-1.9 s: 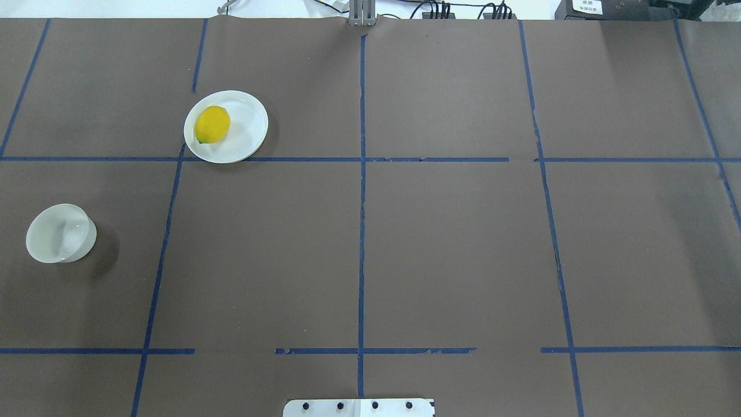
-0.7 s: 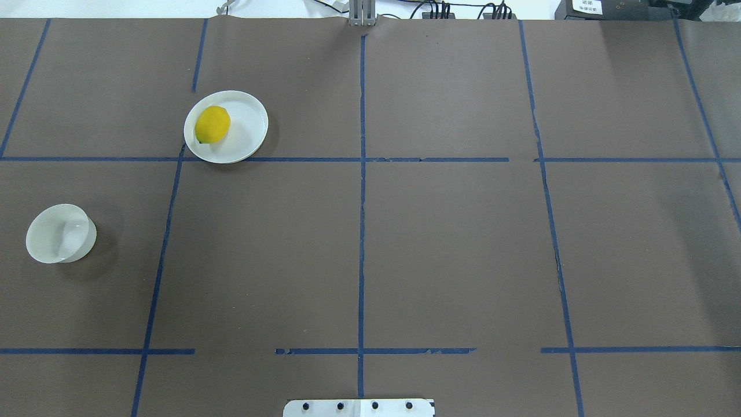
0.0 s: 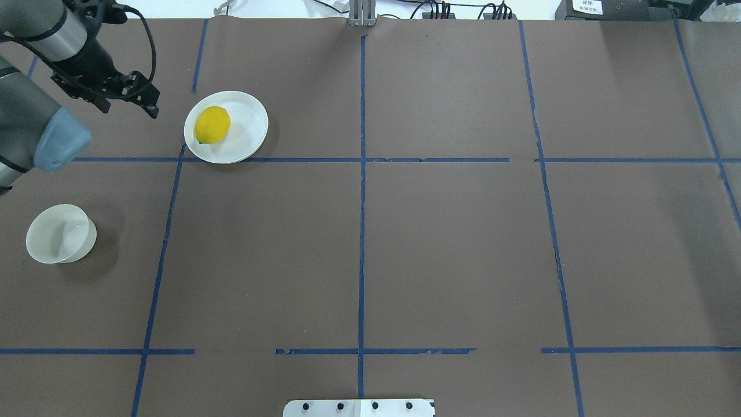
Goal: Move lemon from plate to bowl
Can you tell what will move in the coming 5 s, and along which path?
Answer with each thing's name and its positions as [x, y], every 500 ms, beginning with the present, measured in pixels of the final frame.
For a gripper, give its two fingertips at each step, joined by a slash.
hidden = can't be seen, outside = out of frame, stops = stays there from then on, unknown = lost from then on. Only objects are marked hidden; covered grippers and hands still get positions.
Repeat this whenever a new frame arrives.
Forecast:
yellow lemon: [212, 124] [212, 124] [212, 124] [212, 124] [212, 124] [211, 123] [206, 115] [199, 107] [146, 126] [65, 181] [26, 209]
robot's left gripper: [108, 109]/[152, 114] [158, 101]/[201, 103] [187, 113]/[227, 114] [190, 116]/[228, 117] [193, 121]/[230, 123] [196, 126]/[233, 128] [204, 130]/[235, 131] [188, 110]/[215, 110] [137, 125]/[167, 125] [54, 183]/[86, 182] [17, 211]/[50, 210]

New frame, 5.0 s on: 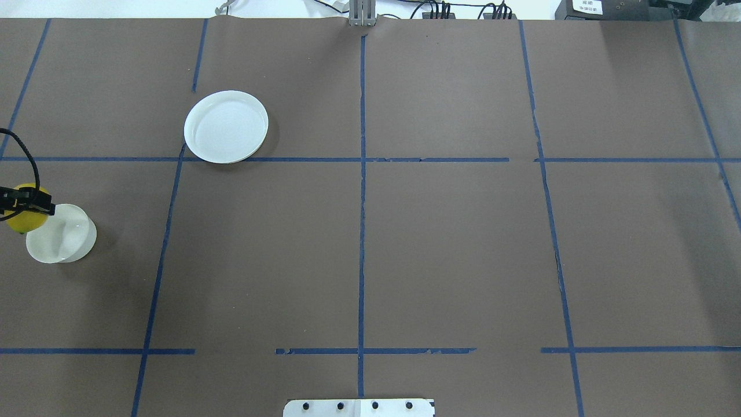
yellow lemon: [25, 209] [32, 212] [38, 216] [50, 223] [61, 229] stops
robot's left gripper: [18, 209]/[51, 209] [25, 220]/[56, 220] [30, 222]/[61, 222] [28, 220]/[66, 221] [25, 219]/[69, 220] [18, 206]/[61, 212] outside/[8, 164] outside outside outside outside

